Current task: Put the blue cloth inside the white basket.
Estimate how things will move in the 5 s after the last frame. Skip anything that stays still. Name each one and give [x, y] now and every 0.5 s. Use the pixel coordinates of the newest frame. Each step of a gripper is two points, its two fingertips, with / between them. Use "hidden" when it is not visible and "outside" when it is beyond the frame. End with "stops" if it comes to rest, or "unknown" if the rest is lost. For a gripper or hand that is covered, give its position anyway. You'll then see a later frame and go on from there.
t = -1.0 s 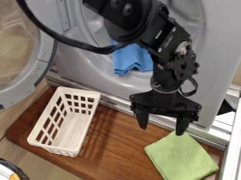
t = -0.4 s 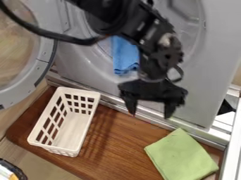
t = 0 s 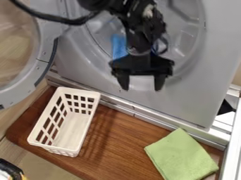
blue cloth: [134, 54] [134, 54] [134, 54] [130, 54] [121, 55] [101, 68] [81, 96] [70, 115] [69, 123] [69, 125] [69, 126]
black robot gripper: [126, 90]/[157, 91] [123, 76]/[151, 75] [127, 72]/[141, 72] [128, 72]/[133, 72] [118, 70]/[125, 70] [95, 87]/[101, 87] [69, 118]/[75, 117] [58, 138]/[64, 137] [55, 143]/[65, 144] [53, 141]/[72, 142] [50, 138]/[79, 141]

